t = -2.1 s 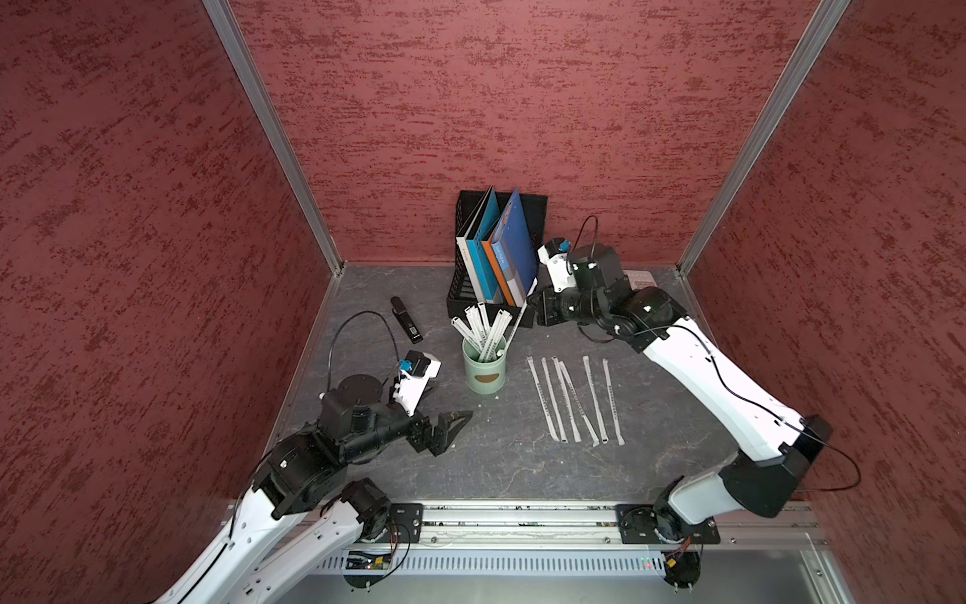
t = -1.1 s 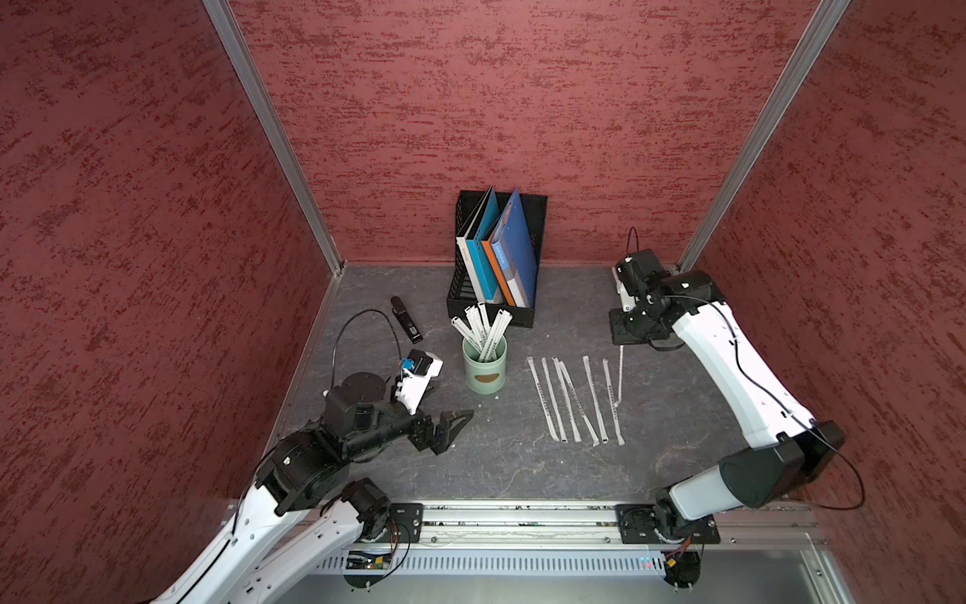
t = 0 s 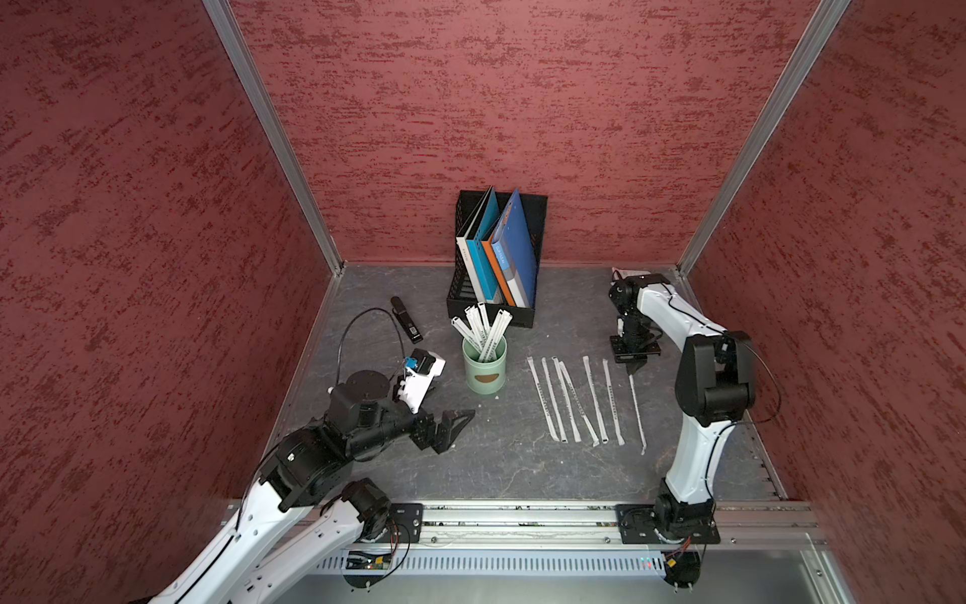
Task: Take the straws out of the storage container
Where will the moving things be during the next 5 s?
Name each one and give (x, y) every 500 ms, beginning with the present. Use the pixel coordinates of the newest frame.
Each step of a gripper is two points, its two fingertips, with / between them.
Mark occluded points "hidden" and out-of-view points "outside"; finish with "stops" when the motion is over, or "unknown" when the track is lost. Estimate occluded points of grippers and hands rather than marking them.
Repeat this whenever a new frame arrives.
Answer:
robot's right gripper: (632, 374)/(632, 374) (626, 376)/(627, 376) (622, 369)/(630, 369) (609, 356)/(624, 357) (539, 339)/(553, 337) (507, 333)/(514, 332) (502, 330)/(507, 329) (503, 330)/(507, 330) (497, 325)/(502, 324) (492, 322)/(495, 322) (494, 322)/(494, 322)

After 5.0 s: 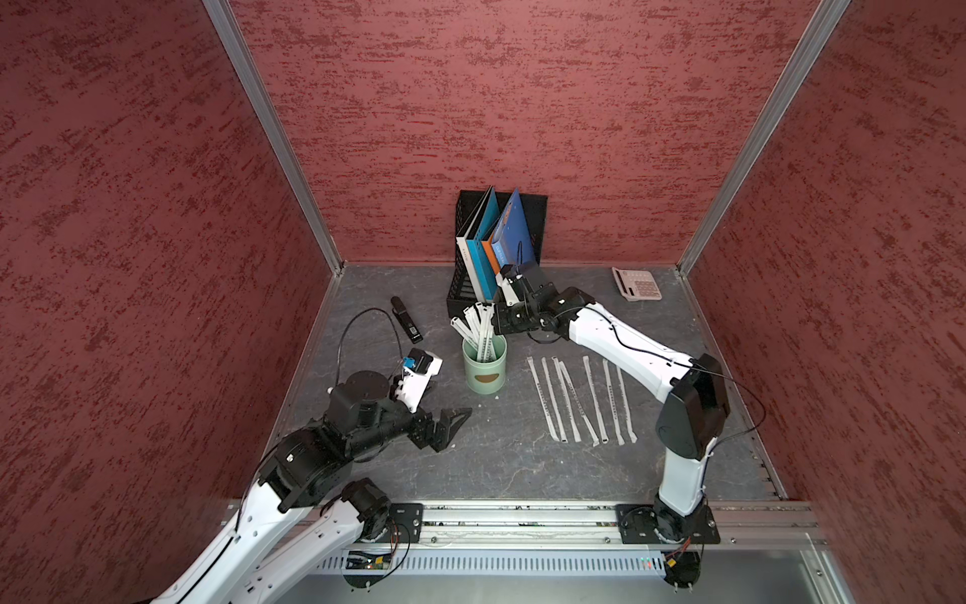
white paper-wrapped straw: (489, 340) (495, 332) (548, 313) (608, 329) (558, 313) (501, 299) (494, 325) (491, 344) stops
white paper-wrapped straw: (486, 340) (492, 332) (546, 313) (605, 329) (554, 313) (497, 299) (491, 325) (488, 343) stops
robot's right gripper: (494, 322)/(494, 322) (504, 314)/(505, 313) (562, 292)/(562, 292) (617, 306)/(618, 306) (582, 293)/(582, 293) (513, 273)/(513, 273) (498, 299)/(499, 299) (488, 308)/(494, 307) (498, 323)/(506, 320) (497, 324)/(503, 323) (495, 322)/(497, 321)

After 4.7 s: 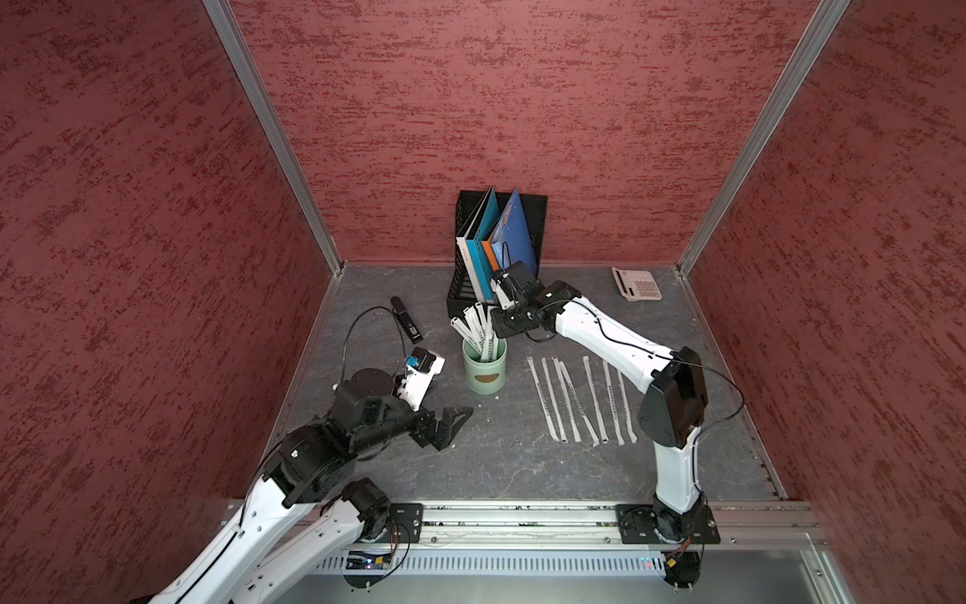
white paper-wrapped straw: (491, 344) (491, 344) (503, 333) (549, 315) (600, 339) (645, 390) stops
robot's right gripper: (496, 326)/(502, 324) (496, 322)/(496, 322) (505, 308)/(505, 308) (555, 284)/(555, 284) (627, 296)/(627, 296) (645, 354)/(646, 354) (637, 369)/(637, 369) (634, 364)/(635, 364) (633, 360)/(640, 360) (556, 336)/(565, 334) (498, 332)/(507, 329)

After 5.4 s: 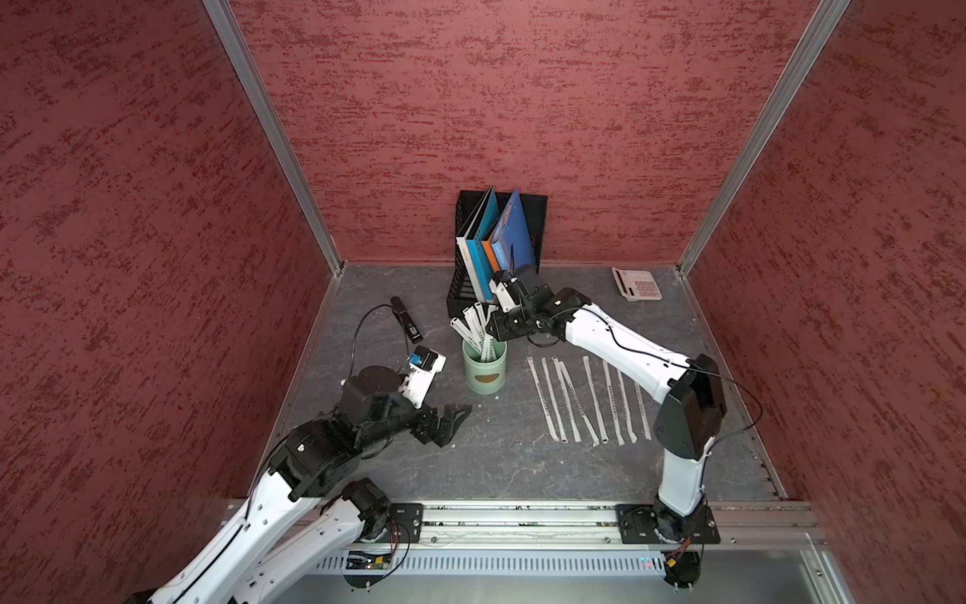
white paper-wrapped straw: (488, 341) (488, 341) (488, 341) (488, 341) (495, 334) (527, 308) (580, 320) (646, 367) (657, 389) stops
robot's right gripper: (488, 330)/(497, 328) (486, 331)/(493, 329) (486, 330)/(489, 330) (488, 330)/(489, 330) (495, 319)/(495, 319) (529, 290)/(529, 289) (579, 294)/(580, 294) (640, 332)/(641, 332) (650, 355)/(651, 355) (651, 365)/(652, 365) (651, 368)/(654, 368)

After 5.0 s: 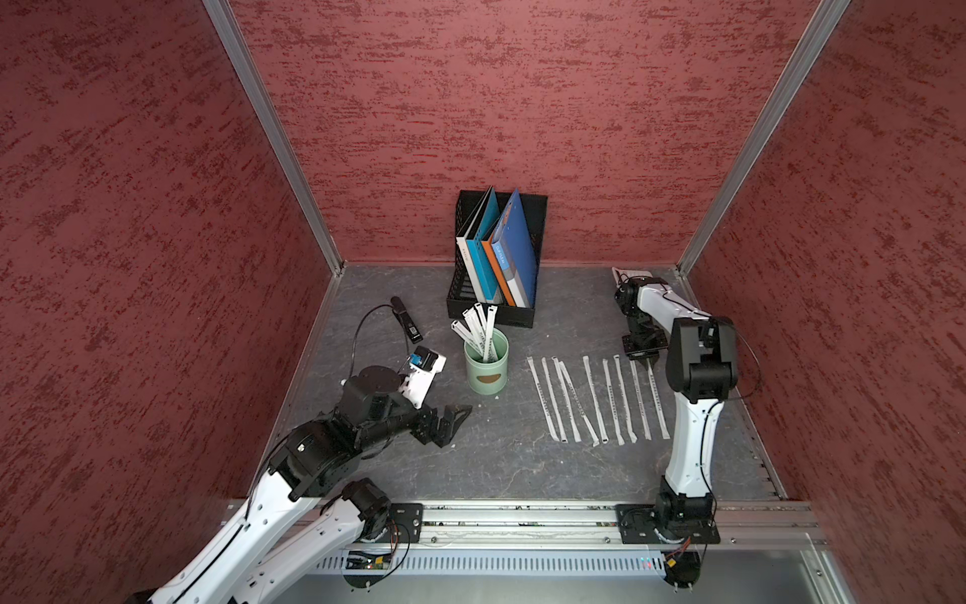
white paper-wrapped straw: (486, 341) (486, 341) (486, 341) (486, 341) (486, 341) (486, 341) (486, 341) (486, 341) (499, 330) (520, 310) (583, 302)
robot's right gripper: (651, 368)/(654, 368) (650, 368)/(656, 368) (586, 330)/(598, 328) (496, 330)/(507, 327) (483, 327)/(493, 325) (480, 326)/(488, 325) (480, 328)/(484, 327) (481, 331)/(482, 331) (489, 319)/(490, 319) (515, 295)/(516, 294) (585, 281)/(586, 280)

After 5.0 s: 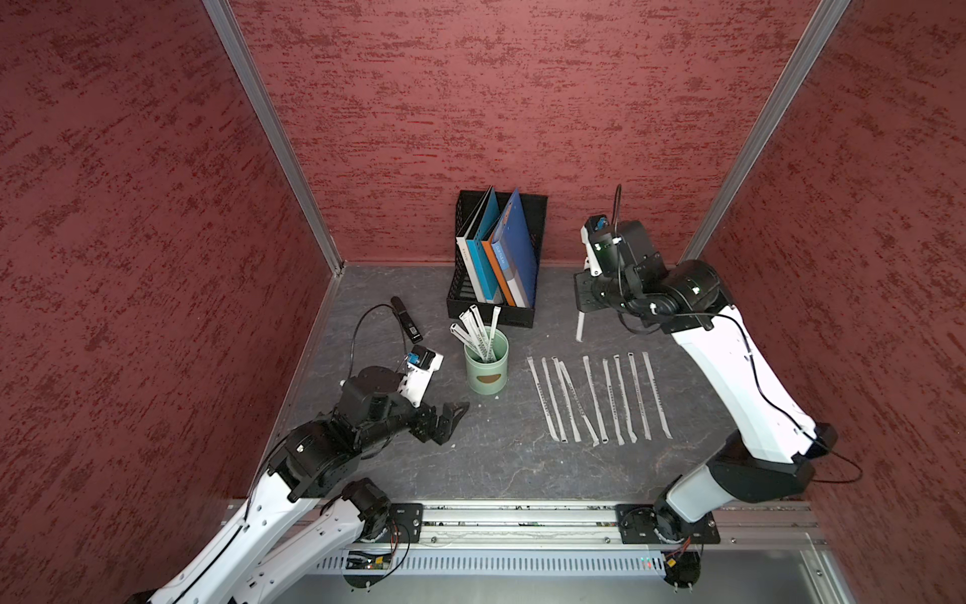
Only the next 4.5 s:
white paper-wrapped straw: (583, 302) (661, 347) (681, 377) (670, 387) (673, 391) (670, 393) (667, 392) (666, 391) (666, 391) hidden
robot's right gripper: (585, 281)/(586, 280) (652, 313)/(653, 313) (675, 344)/(676, 344) (665, 354)/(665, 354) (668, 356)/(669, 356) (668, 363)/(669, 362) (667, 364)/(671, 363) (610, 325)/(620, 324) (500, 325)/(513, 322) (485, 322)/(498, 320)

